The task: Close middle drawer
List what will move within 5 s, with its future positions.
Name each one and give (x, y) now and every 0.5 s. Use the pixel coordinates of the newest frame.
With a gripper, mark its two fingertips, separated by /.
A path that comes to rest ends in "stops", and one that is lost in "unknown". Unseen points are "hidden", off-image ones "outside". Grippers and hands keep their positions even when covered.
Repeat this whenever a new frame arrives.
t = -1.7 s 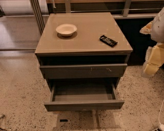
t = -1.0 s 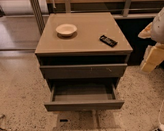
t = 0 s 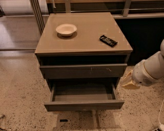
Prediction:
robot gripper: (121, 84)/(122, 86) (119, 85)/(119, 88) (116, 87)/(117, 89) (112, 96)/(113, 98) (109, 104)/(109, 106) (106, 110)/(107, 113) (106, 113)/(107, 115) (105, 113)/(105, 115) (104, 113)/(104, 115) (104, 113)/(104, 114) (103, 110)/(103, 112)

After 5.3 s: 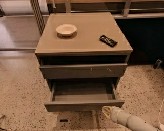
gray drawer: (84, 95) (84, 95) (84, 93) (84, 91) (83, 89) (83, 86) (83, 84) (83, 84) stops
robot gripper: (103, 108)/(102, 110) (103, 105)/(102, 107) (103, 103)/(102, 105) (102, 100)/(101, 102) (102, 97)/(101, 98) (102, 93)/(101, 95) (102, 90)/(101, 92) (102, 89)/(101, 91) (103, 88)/(101, 90) (103, 88)/(102, 90) (104, 89)/(103, 91)

